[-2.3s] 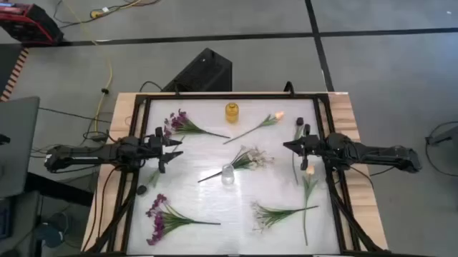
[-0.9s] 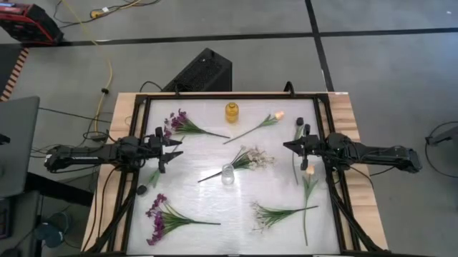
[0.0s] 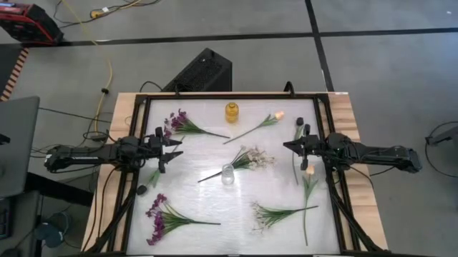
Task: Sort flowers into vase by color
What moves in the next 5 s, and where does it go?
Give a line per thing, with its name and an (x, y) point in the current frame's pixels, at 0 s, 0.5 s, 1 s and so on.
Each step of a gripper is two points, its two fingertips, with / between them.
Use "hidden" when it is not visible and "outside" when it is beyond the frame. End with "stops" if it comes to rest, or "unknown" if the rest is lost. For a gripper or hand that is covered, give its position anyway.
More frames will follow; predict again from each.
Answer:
purple flower bunch: (185, 126) (185, 126) (185, 126) (185, 126) (185, 126) (185, 126) (185, 126) (185, 126) (183, 127) (172, 105) (189, 86)
robot's left gripper: (182, 144)/(183, 152) (182, 143)/(183, 149) (180, 137)/(182, 142) (183, 147)/(184, 154) (185, 149)/(186, 157) (185, 151)/(186, 158) (185, 151)/(186, 158) (184, 151)/(186, 158) (184, 150)/(186, 158) (184, 153)/(185, 160) (184, 159)/(185, 166)
robot's right gripper: (283, 145)/(284, 144) (283, 145)/(284, 143) (284, 139)/(285, 138) (274, 139)/(275, 138) (241, 136)/(241, 135) (206, 134)/(208, 128) (203, 138)/(205, 130) (205, 137)/(208, 132) (207, 138)/(207, 137) (194, 117)/(194, 116) (187, 100)/(187, 100)

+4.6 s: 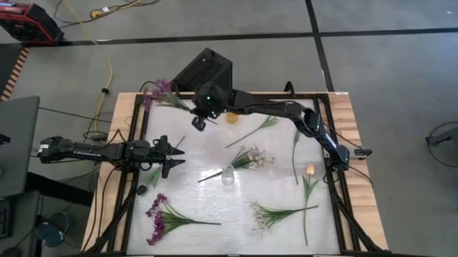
purple flower bunch: (170, 99) (194, 82) (219, 65) (224, 63) (223, 63) (223, 67) (223, 76) (223, 86) stops
robot's right gripper: (191, 111)/(191, 111) (189, 98)/(189, 98) (220, 87)/(221, 87) (228, 82)/(228, 82) (226, 86)/(227, 86) (226, 88)/(226, 88) (222, 96)/(225, 94) (234, 103)/(239, 97) (232, 133)/(235, 124) (227, 164)/(227, 153) (205, 198)/(204, 188)

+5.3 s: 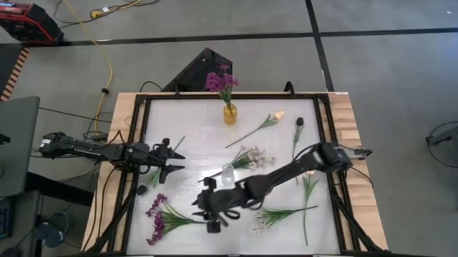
purple flower bunch: (171, 220) (171, 220) (171, 220) (177, 216) (189, 195) (207, 174) (215, 168) (215, 168) (215, 168) (215, 168) (210, 169)
robot's right gripper: (193, 215)/(193, 206) (189, 227)/(190, 219) (196, 227)/(197, 219) (201, 220)/(201, 220) (215, 209)/(215, 209) (235, 167)/(235, 167) (226, 178)/(226, 177) (216, 194)/(220, 191) (213, 193)/(222, 187) (211, 194)/(220, 188) (217, 192)/(220, 190)

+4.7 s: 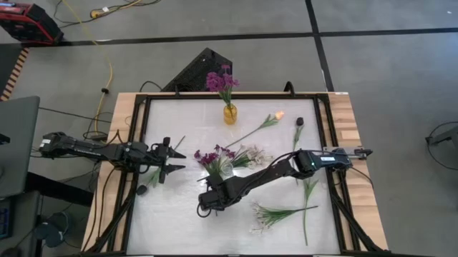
purple flower bunch: (215, 168) (207, 170) (210, 163) (262, 107) (282, 72) (266, 67) (250, 61) (246, 61) (241, 65) stops
robot's left gripper: (186, 158)/(185, 167) (186, 158)/(185, 167) (186, 158)/(185, 167) (186, 158)/(185, 166) (186, 155)/(186, 163) (185, 148)/(187, 156) (184, 140)/(186, 149) stops
robot's right gripper: (212, 193)/(220, 188) (217, 192)/(218, 191) (230, 182)/(231, 182) (270, 131)/(271, 131) (276, 103)/(277, 103) (265, 76)/(265, 76) (237, 84)/(238, 83) (236, 86)/(236, 86) (234, 89)/(235, 88) (233, 91)/(234, 91) (230, 94)/(235, 90)

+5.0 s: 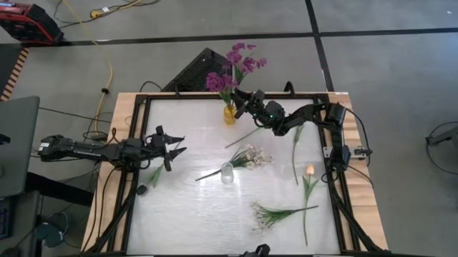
purple flower bunch: (241, 66) (239, 86) (238, 95) stops
robot's left gripper: (184, 140)/(187, 148) (185, 142)/(187, 150) (185, 142)/(187, 150) (185, 142)/(187, 150) (186, 149)/(187, 157) (189, 152)/(189, 161) (200, 159)/(199, 168) (207, 161)/(206, 170) (207, 155)/(207, 164) stops
robot's right gripper: (230, 94)/(235, 90) (226, 101)/(231, 96) (230, 104)/(235, 98) (250, 115)/(254, 108) (254, 146)/(256, 138) (261, 178)/(260, 169) (273, 196)/(271, 187) (284, 210)/(282, 201) (292, 195)/(294, 187) (288, 175)/(295, 167) (292, 157)/(301, 152)

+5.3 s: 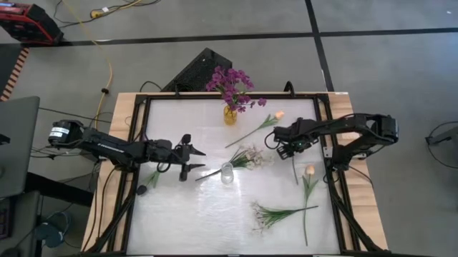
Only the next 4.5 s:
black tulip: (296, 142) (288, 138) (296, 108) (274, 119) (251, 130) (232, 139) (226, 141) (225, 141) (223, 143) (219, 121)
peach tulip: (308, 196) (316, 193) stops
robot's left gripper: (206, 155)/(205, 164) (206, 153)/(205, 162) (207, 154)/(206, 163) (207, 162)/(204, 172) (211, 156)/(209, 166) (223, 152)/(222, 163) (222, 147)/(221, 158) (225, 150)/(225, 156) (225, 153)/(225, 153) (220, 132)/(220, 132)
robot's right gripper: (291, 153)/(299, 149) (295, 148)/(295, 148) (294, 120)/(294, 120) (271, 120)/(271, 120) (244, 137)/(244, 137) (222, 149)/(222, 148) (220, 149)/(220, 149) (220, 148)/(220, 148) (220, 152)/(220, 148) (230, 150)/(233, 139)

